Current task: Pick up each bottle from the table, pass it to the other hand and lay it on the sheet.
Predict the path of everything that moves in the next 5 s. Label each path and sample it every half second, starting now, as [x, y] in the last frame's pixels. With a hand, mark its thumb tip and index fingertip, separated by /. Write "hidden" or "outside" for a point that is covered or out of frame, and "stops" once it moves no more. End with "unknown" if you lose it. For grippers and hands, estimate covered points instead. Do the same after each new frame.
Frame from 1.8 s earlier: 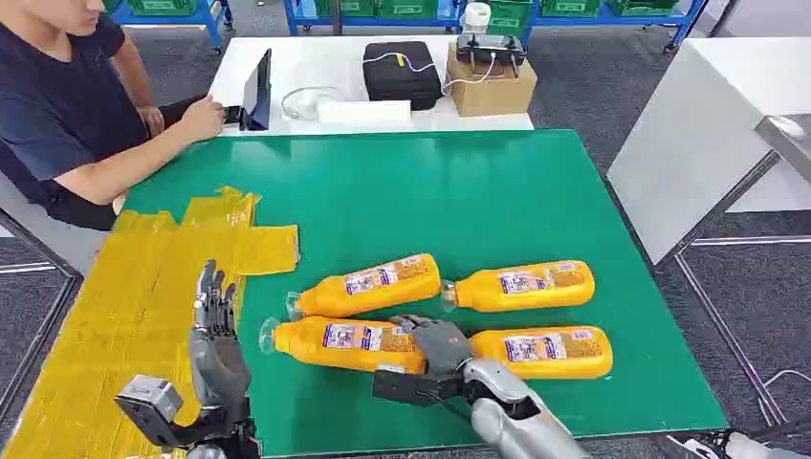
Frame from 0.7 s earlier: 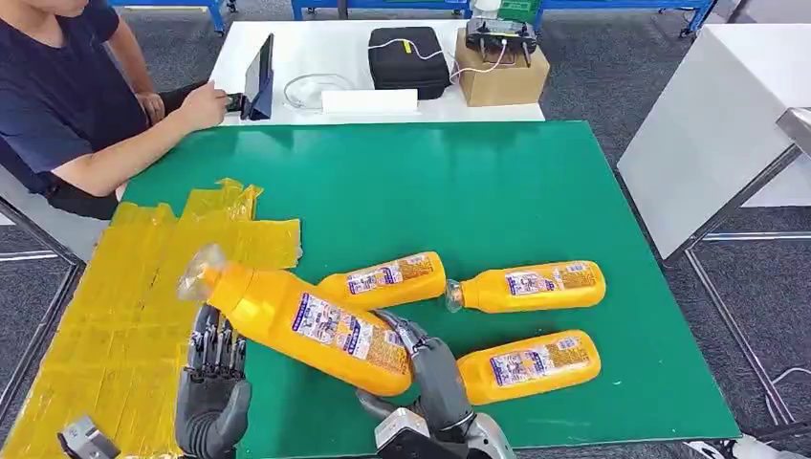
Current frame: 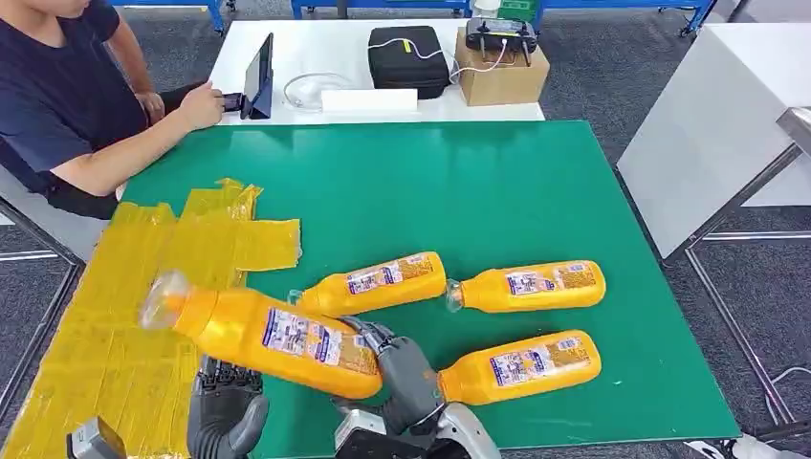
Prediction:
orange detergent bottle: [269, 339] [226, 379] [180, 359] [157, 355] [159, 366] [178, 368] [203, 337] [201, 333] stops
orange detergent bottle: [517, 369] [517, 369] [519, 369] [520, 369] [521, 369] [522, 369] [522, 369] [532, 362] [529, 344] [517, 326] [512, 326]
left robot hand: [262, 399]/[258, 359] [255, 389]/[258, 331] [234, 353]/[189, 312] [195, 365]/[180, 308] [188, 386]/[192, 321] [214, 390]/[207, 327] [256, 369]/[224, 311] [227, 357]/[204, 296] [213, 349]/[194, 285] [215, 349]/[204, 282] [196, 349]/[208, 288]
right robot hand: [336, 401]/[338, 317] [308, 424]/[298, 342] [315, 427]/[318, 333] [384, 440]/[384, 343] [454, 431]/[447, 338] [511, 409]/[497, 326] [554, 396]/[537, 327] [556, 390]/[551, 322] [546, 374]/[543, 310] [532, 356]/[522, 301] [530, 356]/[522, 302]
human hand (person's right) on the left: [210, 84]/[224, 98] [207, 80]/[223, 95] [210, 80]/[225, 95] [213, 80]/[228, 95] [215, 80]/[231, 95] [219, 82]/[234, 96] [226, 85]/[239, 99] [223, 84]/[237, 98] [219, 86]/[233, 100] [218, 91]/[233, 102] [217, 106]/[232, 112]

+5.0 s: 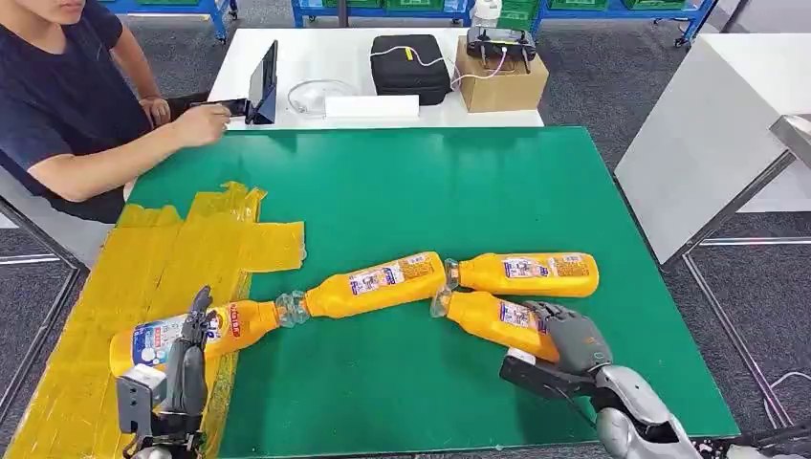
orange detergent bottle: [196, 335] [175, 318] [162, 285] [198, 196] [235, 107] [242, 89] stops
orange detergent bottle: [512, 326] [409, 304] [328, 293] [297, 323] [266, 354] [267, 362] [229, 347] [187, 334] [179, 328] [191, 317] [201, 303]
left robot hand: [196, 349]/[208, 288] [238, 352]/[230, 286] [273, 356]/[248, 283] [283, 365]/[256, 289] [292, 375]/[264, 295] [304, 381]/[272, 317] [276, 352]/[236, 303] [238, 340]/[217, 288] [226, 341]/[226, 288] [237, 342]/[240, 282] [240, 340]/[246, 268]
right robot hand: [530, 356]/[522, 302] [428, 343]/[429, 280] [349, 338]/[353, 268] [324, 366]/[317, 294] [299, 395]/[282, 321] [300, 404]/[278, 323] [333, 365]/[336, 282] [371, 299]/[385, 229] [398, 276]/[399, 212] [406, 301]/[393, 238] [404, 323]/[385, 266]
human hand (person's right) on the left: [217, 106]/[232, 112] [167, 214]/[161, 236] [126, 250]/[112, 281] [141, 148]/[145, 172] [155, 47]/[178, 62] [105, 7]/[126, 8] [71, 16]/[54, 3] [61, 23]/[25, 4] [65, 22]/[31, 3] [77, 15]/[63, 1] [106, 22]/[117, 15]

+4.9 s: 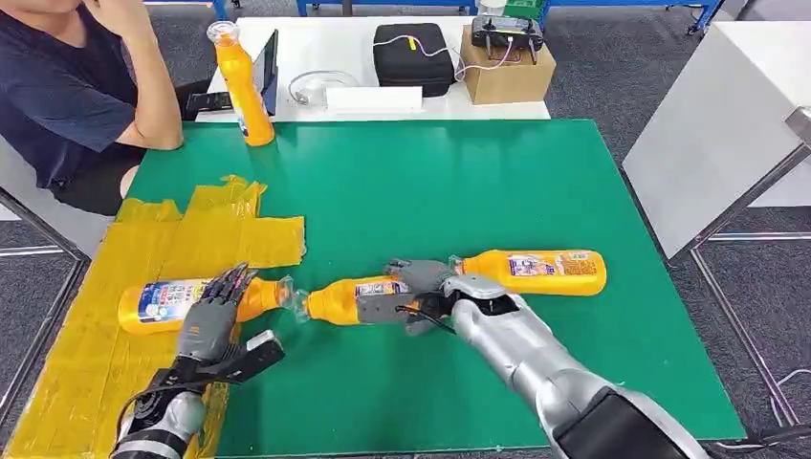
orange detergent bottle: [200, 303] [202, 302] [174, 282] [140, 182] [171, 106] [202, 94] stops
orange detergent bottle: [378, 299] [372, 278] [338, 242] [264, 267] [206, 320] [194, 342] [197, 349] [182, 346] [157, 336] [213, 356] [231, 335]
left robot hand: [248, 345]/[253, 271] [205, 322]/[218, 257] [198, 329]/[209, 275] [226, 343]/[212, 299] [248, 354]/[223, 297] [251, 360]/[233, 296] [250, 364]/[238, 307] [230, 365]/[221, 304] [196, 364]/[189, 290] [241, 380]/[242, 323] [260, 368]/[247, 303]
right robot hand: [407, 327]/[384, 269] [393, 308]/[390, 257] [365, 288]/[370, 227] [314, 314]/[307, 243] [269, 362]/[250, 286] [255, 381]/[236, 304] [254, 385]/[238, 311] [298, 364]/[294, 286] [373, 326]/[387, 241] [449, 274]/[454, 212] [453, 273]/[458, 214]
human hand (person's right) on the left: [89, 6]/[99, 0] [175, 86]/[188, 77] [155, 200]/[153, 216] [143, 186]/[151, 205] [176, 124]/[195, 141] [199, 105]/[217, 121] [204, 95]/[223, 105] [207, 91]/[226, 99] stops

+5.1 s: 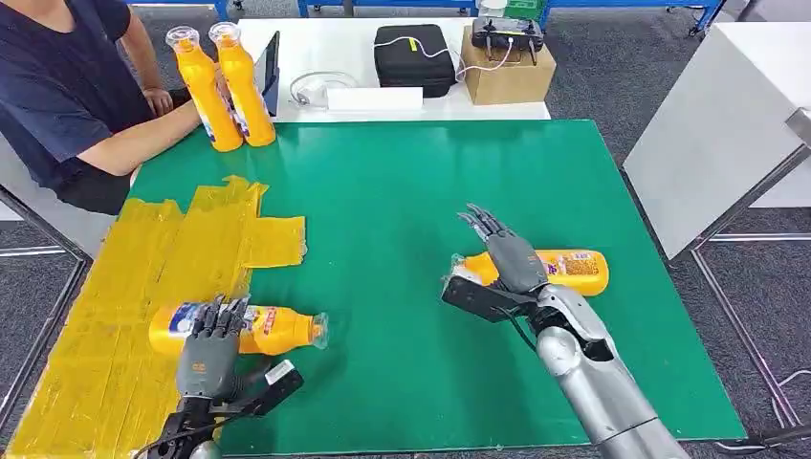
orange detergent bottle: [234, 330] [234, 336] [235, 333] [239, 331] [237, 331] [234, 331] [234, 331] [233, 331] [190, 301] [108, 209] [139, 129]
orange detergent bottle: [533, 271] [533, 271] [536, 274] [543, 278] [488, 280] [388, 287] [294, 307] [227, 341] [196, 364] [193, 368] [202, 358]
left robot hand: [264, 364]/[247, 297] [241, 351]/[207, 284] [203, 335]/[173, 269] [191, 319]/[164, 255] [197, 329]/[193, 274] [228, 365]/[233, 306] [264, 388]/[253, 327] [270, 384]/[246, 326] [261, 380]/[244, 312] [258, 379]/[246, 320] [257, 367]/[234, 309]
right robot hand: [454, 274]/[459, 214] [492, 270]/[511, 227] [530, 289]/[546, 242] [559, 301]/[568, 259] [513, 310]/[513, 265] [427, 320]/[415, 263] [351, 340]/[329, 275] [294, 373]/[270, 306] [269, 394]/[242, 325] [266, 396]/[241, 325] [271, 395]/[258, 313]
human hand (person's right) on the left: [209, 91]/[228, 99] [209, 91]/[228, 99] [209, 91]/[228, 99] [212, 93]/[231, 100] [211, 92]/[230, 100] [206, 77]/[223, 77] [188, 74]/[202, 74] [181, 173]/[184, 190] [175, 284]/[175, 310] [117, 231]/[135, 253] [142, 153]/[155, 170]

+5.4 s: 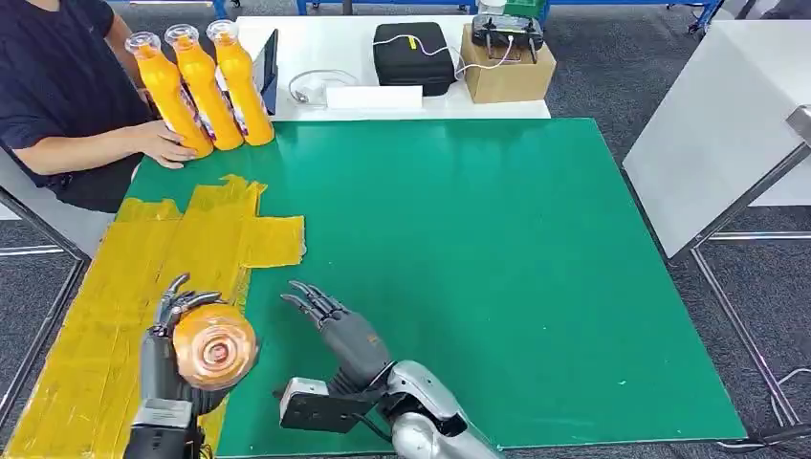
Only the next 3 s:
orange detergent bottle: [214, 345] [163, 344] [199, 367] [217, 368] [245, 358] stops
left robot hand: [255, 351]/[219, 295] [188, 374]/[185, 302] [220, 388]/[223, 330] [239, 393]/[238, 328] [262, 383]/[239, 309] [242, 361]/[194, 295] [214, 351]/[151, 288]
right robot hand: [278, 393]/[281, 297] [354, 340]/[351, 247] [379, 328]/[366, 236] [379, 328]/[366, 236] [378, 329]/[364, 239] [379, 335]/[367, 243] [381, 341]/[371, 246]
human hand (person's right) on the left: [170, 124]/[186, 141] [175, 106]/[191, 119] [152, 35]/[162, 42] outside outside outside [101, 81]/[132, 86]

